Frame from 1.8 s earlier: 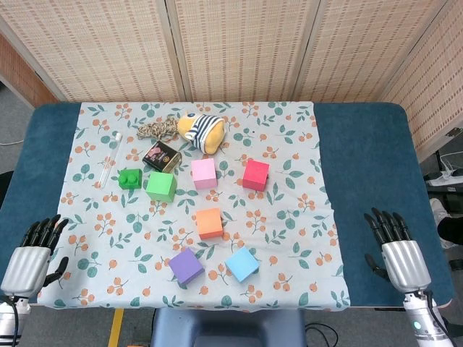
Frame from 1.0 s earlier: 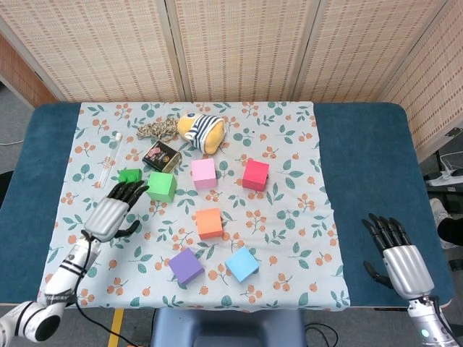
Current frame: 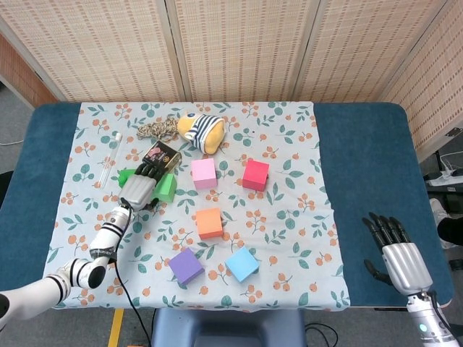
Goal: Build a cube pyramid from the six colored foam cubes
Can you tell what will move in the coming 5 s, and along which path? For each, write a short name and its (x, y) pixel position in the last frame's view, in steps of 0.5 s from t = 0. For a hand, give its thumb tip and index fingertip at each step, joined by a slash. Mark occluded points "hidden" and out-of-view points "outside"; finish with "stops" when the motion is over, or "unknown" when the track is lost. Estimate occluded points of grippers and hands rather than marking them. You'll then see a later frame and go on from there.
green foam cube: (161, 187) (163, 187) (157, 214) (155, 226) (165, 226) (171, 226) stops
left robot hand: (157, 200)/(166, 167) (159, 197)/(165, 166) (151, 225)/(160, 190) (150, 238)/(158, 203) (161, 238)/(169, 203) (168, 236)/(176, 202) (169, 234)/(178, 200) (171, 236)/(179, 203) (165, 236)/(174, 201) (141, 243)/(150, 206) (103, 253)/(107, 214)
right robot hand: (365, 260)/(362, 218) (365, 262)/(362, 220) (358, 272)/(352, 231) (355, 277)/(347, 236) (356, 277)/(348, 235) (357, 275)/(349, 232) (357, 273)/(351, 231) (357, 273)/(351, 231) (357, 273)/(351, 231) (350, 271)/(339, 230) (297, 254)/(281, 216)

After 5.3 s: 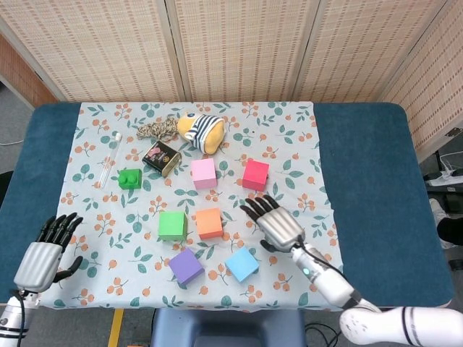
orange foam cube: (209, 223) (209, 223) (209, 224) (206, 225) (203, 224) (198, 224) stops
right robot hand: (261, 241)/(241, 207) (221, 236)/(203, 202) (221, 236)/(208, 206) (218, 236)/(208, 208) (215, 236)/(205, 207) (210, 236)/(201, 207) (208, 237)/(199, 207) (207, 238)/(199, 209) (206, 239)/(196, 202) (213, 240)/(200, 203) (242, 235)/(222, 200)

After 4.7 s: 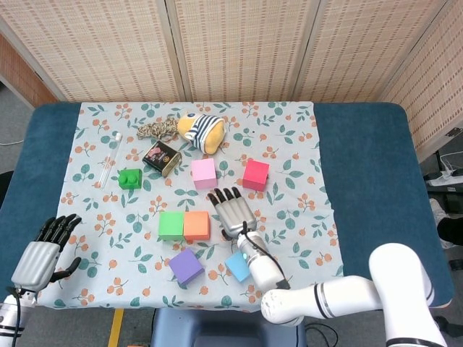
light blue foam cube: (242, 264) (242, 264) (242, 264) (242, 264) (242, 262) (246, 243) (237, 224) (232, 220) (229, 223) (224, 225) (221, 225)
right robot hand: (222, 231)/(208, 194) (255, 238)/(231, 203) (259, 260)/(231, 229) (261, 276)/(232, 250) (257, 269)/(236, 245) (258, 252)/(242, 225) (245, 236)/(235, 207) (240, 232)/(232, 203) (236, 234)/(229, 205) (231, 237)/(226, 206) (227, 237)/(222, 206)

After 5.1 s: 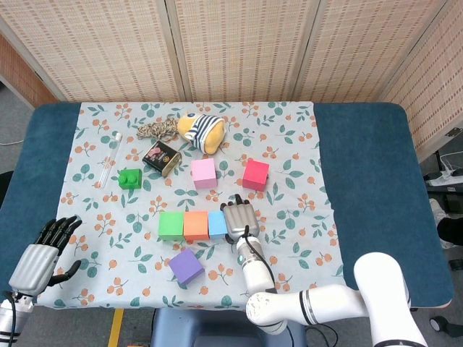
purple foam cube: (186, 266) (186, 266) (186, 266) (186, 266) (186, 266) (186, 266) (186, 266) (186, 266) (187, 265) (190, 263) (190, 257)
right robot hand: (226, 236)/(221, 206) (225, 237)/(221, 207) (225, 239)/(220, 207) (225, 239)/(219, 203) (229, 238)/(216, 199) (229, 251)/(206, 219) (205, 273)/(183, 256) (198, 276)/(177, 255) (195, 277)/(175, 253) (198, 274)/(178, 249) (200, 267)/(177, 244)

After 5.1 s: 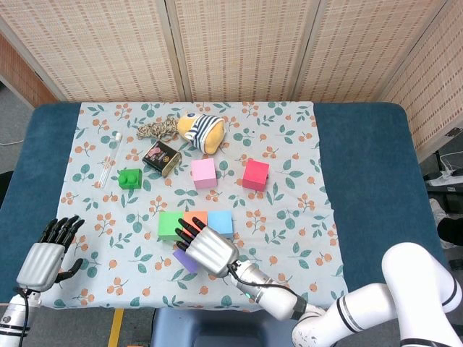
purple foam cube: (190, 256) (170, 233) (174, 223) (181, 220) stops
left robot hand: (82, 260)/(84, 220) (82, 257)/(85, 218) (79, 251)/(80, 214) (75, 250)/(75, 212) (76, 250)/(76, 213) (75, 250)/(75, 212) (74, 249)/(74, 212) (78, 253)/(80, 215) stops
right robot hand: (200, 266)/(177, 244) (177, 243)/(153, 224) (181, 234)/(157, 218) (188, 231)/(165, 214) (189, 231)/(166, 213) (187, 230)/(161, 212) (190, 229)/(152, 204) (216, 237)/(190, 190) (209, 243)/(192, 196) (195, 241)/(192, 198) (186, 237)/(188, 199)

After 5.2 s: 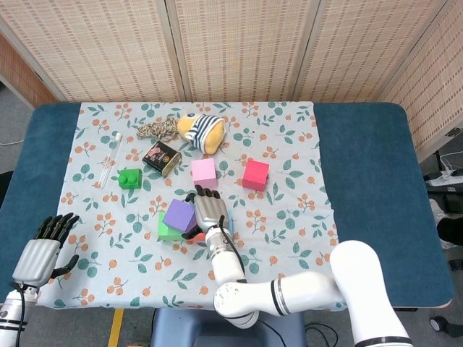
right robot hand: (182, 236)/(186, 200) (178, 231)/(184, 199) (179, 228)/(182, 197) (187, 230)/(183, 198) (188, 233)/(181, 203) (186, 235)/(178, 206) (185, 234)/(178, 205) (184, 232)/(178, 203) (184, 229)/(178, 201) (184, 227)/(177, 200) (184, 225)/(176, 198)

